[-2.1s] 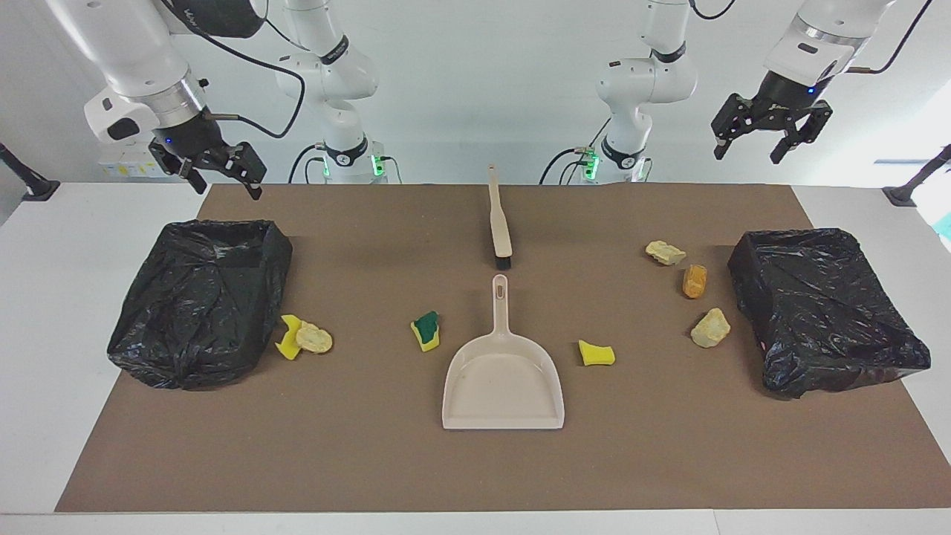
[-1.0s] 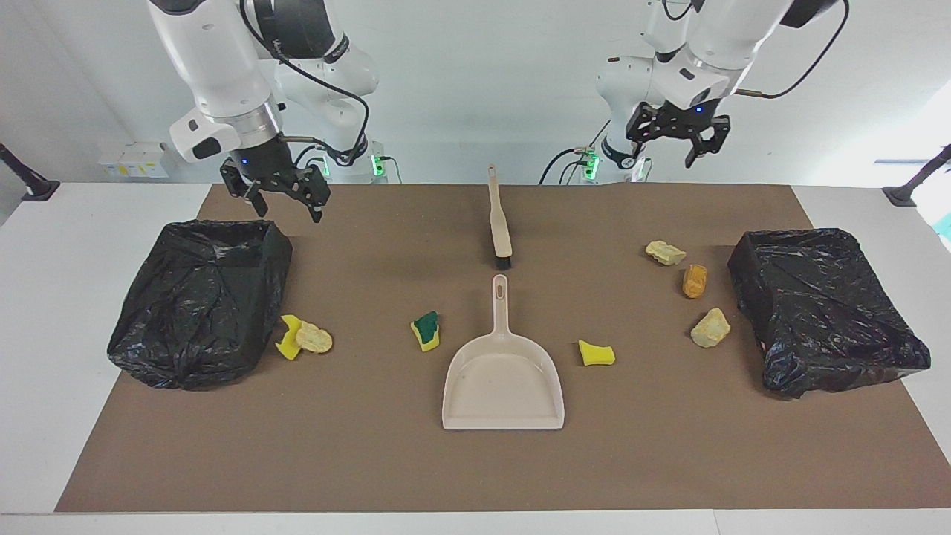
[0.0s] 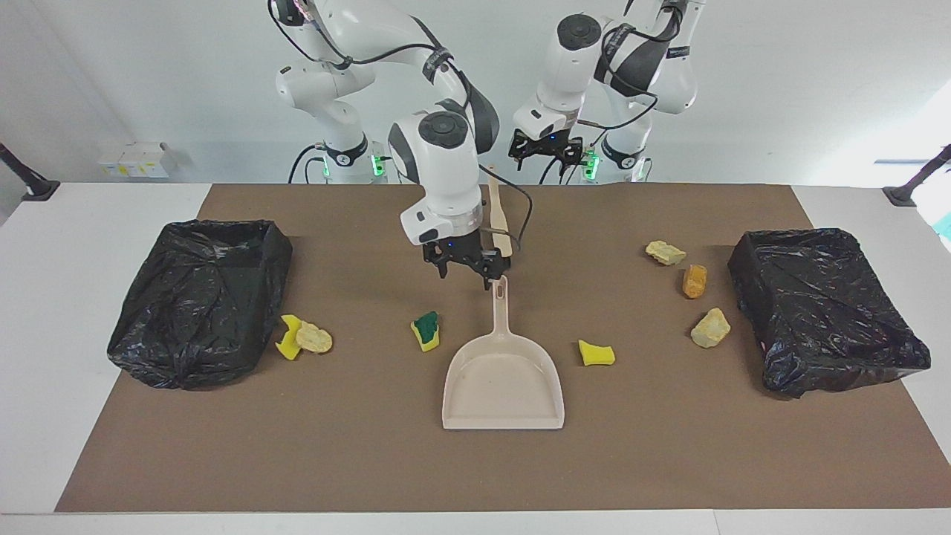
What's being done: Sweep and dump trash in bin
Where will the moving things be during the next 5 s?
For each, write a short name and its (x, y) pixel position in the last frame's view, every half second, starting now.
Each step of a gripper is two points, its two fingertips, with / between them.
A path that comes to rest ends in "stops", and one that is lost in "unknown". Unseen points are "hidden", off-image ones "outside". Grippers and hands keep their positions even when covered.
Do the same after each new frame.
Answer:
beige dustpan: (504, 373) (504, 373) (504, 373) (490, 373) (482, 373) (483, 373) (479, 374) stops
robot's left gripper: (520, 168)/(558, 173) (486, 167)/(521, 170) (481, 169)/(516, 173) (474, 177)/(508, 181) (472, 187)/(506, 190) (478, 193)/(499, 195) (485, 196)/(494, 196) stops
robot's right gripper: (445, 276)/(485, 286) (482, 292)/(521, 299) (488, 299)/(512, 304) (494, 301)/(510, 305) (496, 302)/(510, 305) (496, 301)/(511, 304) (490, 300)/(505, 303) (483, 300)/(498, 302) (479, 305)/(494, 306) (473, 312)/(495, 314) (479, 313)/(492, 314)

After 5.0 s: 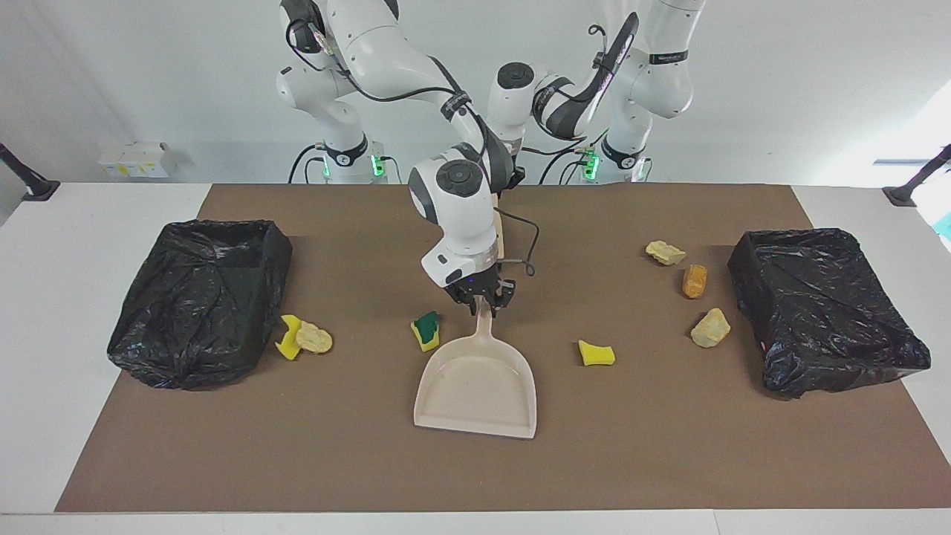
beige dustpan: (477, 379) (482, 376) (462, 360) (448, 326) (441, 305) (443, 300) (459, 296) (483, 300) stops
beige hand brush: (499, 221) (509, 221) (558, 220) (607, 242) (632, 254) (640, 263) (679, 263) (696, 256) (691, 250) (652, 259) (660, 249)
pale oblong pastry: (664, 253) (664, 253) (664, 253) (664, 253) (664, 253) (664, 253) (664, 253) (664, 253) (664, 253) (627, 267) (616, 272)
robot's left gripper: (486, 196)/(496, 197) (506, 182)/(516, 181) (551, 192)/(561, 190) (586, 216)/(595, 212) (597, 222)/(606, 217) (612, 232)/(622, 228) (650, 230)/(660, 225) (667, 225)/(677, 220) (660, 221)/(670, 216) (618, 233)/(627, 229) (631, 217)/(640, 213)
robot's right gripper: (479, 313)/(492, 314) (475, 309)/(489, 309) (419, 285)/(434, 280) (391, 276)/(402, 267) (385, 272)/(392, 260) (386, 274)/(391, 262) (406, 271)/(410, 259) (430, 282)/(433, 270) stops

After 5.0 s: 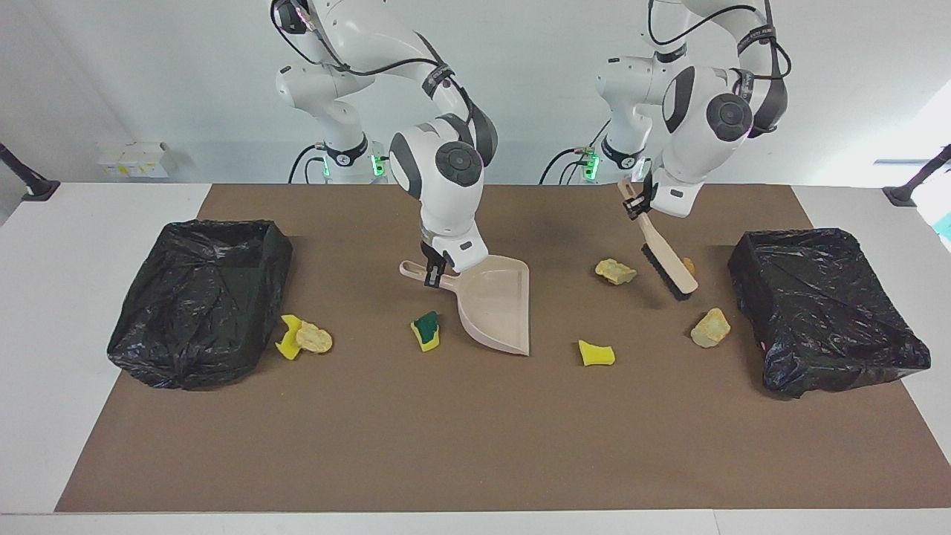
beige dustpan: (489, 302) (489, 302) (490, 301) (498, 297) (516, 285) (515, 285) (513, 286) (509, 287) stops
beige hand brush: (661, 248) (682, 241) (677, 240) (606, 263) (560, 269) (558, 271) (586, 276) (699, 292) (724, 296) (701, 304) (654, 306)
orange bread piece: (684, 273) (679, 274) (668, 276) (596, 297) (548, 297) (532, 298) (503, 298) (498, 301) stops
pale oblong pastry: (615, 272) (615, 272) (612, 271) (584, 264) (556, 257) (558, 261) (560, 271) stops
pale chunky pastry: (710, 328) (710, 328) (710, 328) (710, 328) (710, 328) (710, 328) (710, 328) (710, 328) (707, 329) (688, 330) (639, 330)
robot's left gripper: (636, 216)/(645, 212) (665, 203)/(674, 198) (638, 221)/(647, 218) (588, 232)/(598, 230) (544, 235)/(554, 235) (523, 234)/(534, 234) (589, 246)/(600, 244) (673, 256)/(684, 252) (702, 260)/(713, 256) (681, 266)/(692, 265) (616, 271)/(627, 272)
robot's right gripper: (432, 285)/(435, 273) (432, 286)/(435, 274) (433, 285)/(436, 273) (442, 281)/(445, 269) (463, 272)/(464, 260) (462, 272)/(464, 261) (459, 274)/(460, 262) (454, 277)/(456, 265) stops

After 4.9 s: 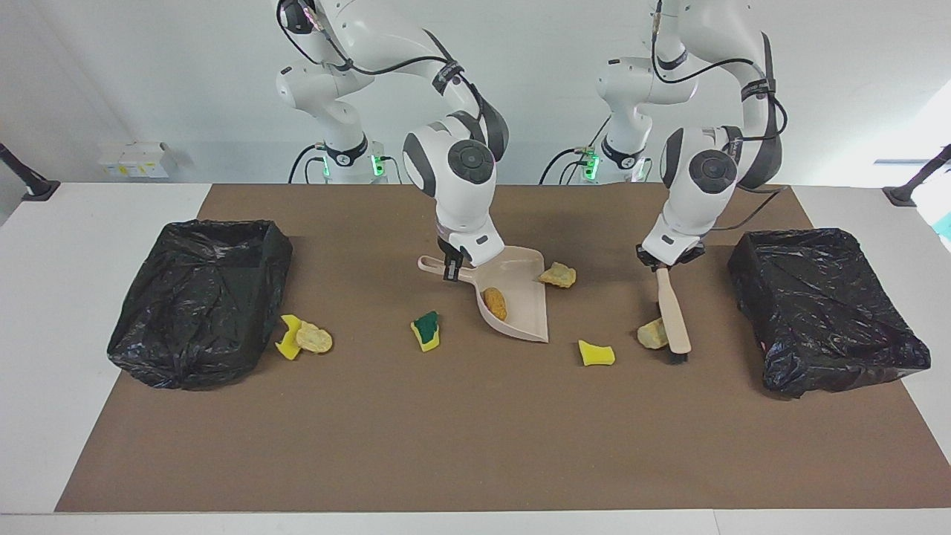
beige hand brush: (670, 308) (598, 298) (538, 278) (555, 272) (595, 289) (581, 283) (547, 265) (561, 261) (606, 261) (569, 252) (529, 245)
pale oblong pastry: (557, 275) (556, 275) (555, 275) (554, 275) (554, 275) (553, 275) (552, 275) (548, 275) (545, 275) (537, 273) (507, 267)
pale chunky pastry: (655, 333) (580, 319) (516, 295) (507, 289) (508, 290) (508, 290) (507, 291) (507, 291) (502, 291) (499, 288) (493, 287)
yellow sponge piece: (596, 354) (569, 352) (560, 347) (562, 346) (562, 346) (549, 337) (531, 324) (523, 316) (517, 309) (518, 303) (518, 298)
robot's left gripper: (632, 270)/(643, 270) (579, 263)/(590, 265) (536, 239)/(546, 243) (563, 234)/(574, 236) (606, 269)/(617, 271) (574, 248)/(584, 252) (547, 228)/(556, 232) (576, 225)/(587, 228) (589, 226)/(600, 225) (536, 217)/(546, 215) (502, 216)/(512, 216)

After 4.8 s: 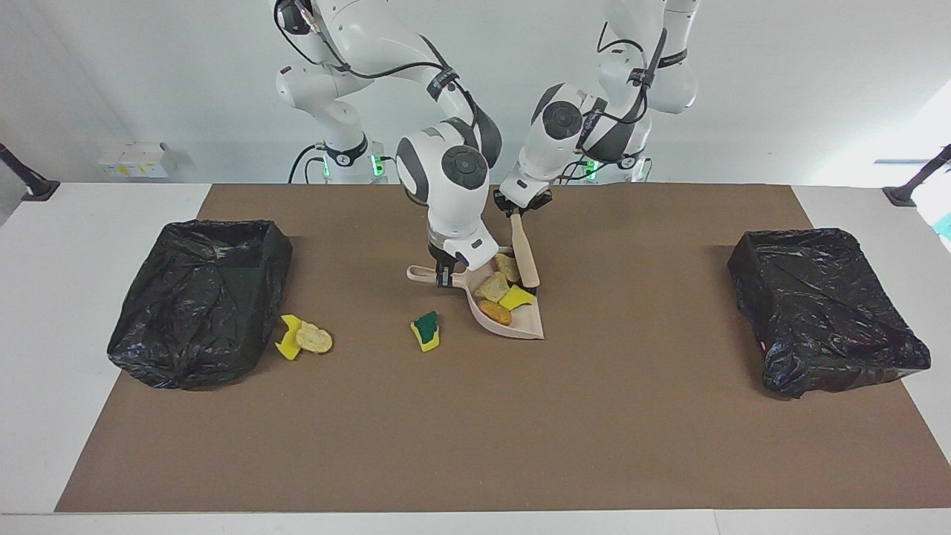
beige dustpan: (498, 290) (500, 289) (493, 292) (459, 302) (407, 299) (343, 280) (271, 260) (245, 242) (235, 236) (225, 234) (193, 239)
beige hand brush: (523, 245) (539, 243) (553, 242) (552, 239) (516, 228) (501, 223) stops
orange bread piece: (495, 312) (500, 315) (496, 320) (461, 331) (404, 332) (338, 314) (266, 291) (238, 273) (226, 267) (214, 263) (180, 265)
pale oblong pastry: (507, 267) (508, 267) (503, 270) (472, 278) (421, 274) (358, 257) (288, 237) (264, 221) (255, 215) (246, 211) (217, 216)
pale chunky pastry: (493, 287) (493, 289) (486, 293) (452, 303) (397, 301) (331, 283) (258, 263) (231, 245) (220, 240) (210, 235) (178, 237)
yellow sponge piece: (516, 297) (522, 298) (519, 302) (487, 311) (433, 309) (369, 287) (299, 264) (273, 247) (263, 242) (252, 238) (221, 244)
robot's left gripper: (509, 216)/(518, 215) (510, 214)/(520, 213) (535, 210)/(545, 208) (535, 203)/(545, 202) (500, 195)/(510, 195) (488, 192)/(498, 191) (482, 197)/(491, 196) (485, 200)/(494, 199) (485, 194)/(494, 194) (476, 190)/(504, 188) (476, 186)/(510, 184)
robot's right gripper: (441, 285)/(442, 273) (443, 286)/(444, 274) (438, 285)/(440, 272) (391, 299)/(393, 286) (337, 293)/(341, 279) (264, 279)/(268, 264) (186, 256)/(191, 241) (158, 234)/(163, 220) (144, 225)/(150, 211) (131, 219)/(139, 206) (102, 212)/(111, 199)

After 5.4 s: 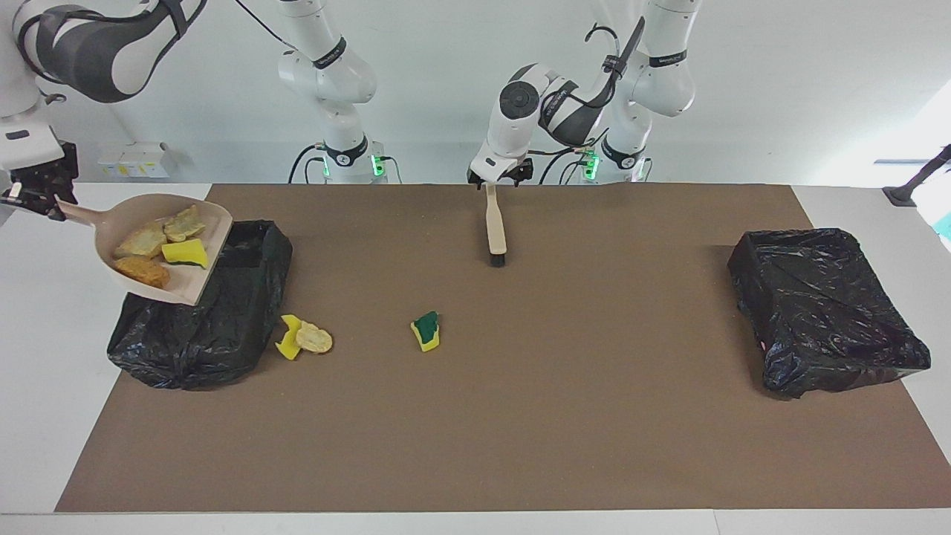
beige dustpan: (157, 245) (155, 267) (146, 264) (131, 256) (145, 258) (226, 285) (295, 311) (378, 328) (468, 339) (503, 343) (508, 345)
orange bread piece: (141, 270) (156, 297) (193, 312) (220, 321) (220, 321) hidden hidden (220, 321) stops
pale oblong pastry: (184, 224) (198, 246) (228, 259) (250, 267) (250, 267) hidden hidden (250, 267) stops
pale chunky pastry: (141, 242) (151, 264) (181, 275) (195, 288) (177, 300) stops
yellow sponge piece: (186, 253) (192, 278) (214, 291) (229, 298) (227, 296) hidden hidden (227, 296) stops
robot's left gripper: (479, 187)/(513, 185) (480, 189)/(514, 186) (480, 189)/(514, 186) (480, 189)/(514, 186) (480, 189)/(514, 186) (482, 188)/(517, 185) (501, 188)/(538, 184) (548, 203)/(589, 202) (612, 228)/(654, 229) (620, 230)/(663, 232) (614, 250)/(657, 252)
robot's right gripper: (59, 217)/(69, 204) (61, 233)/(71, 220) (86, 231)/(96, 218) (61, 204)/(71, 190) (63, 200)/(73, 186) (154, 230)/(169, 219) (248, 240)/(266, 234) (358, 253)/(375, 250) (465, 270)/(480, 270) (497, 282)/(510, 281) (479, 274)/(521, 272)

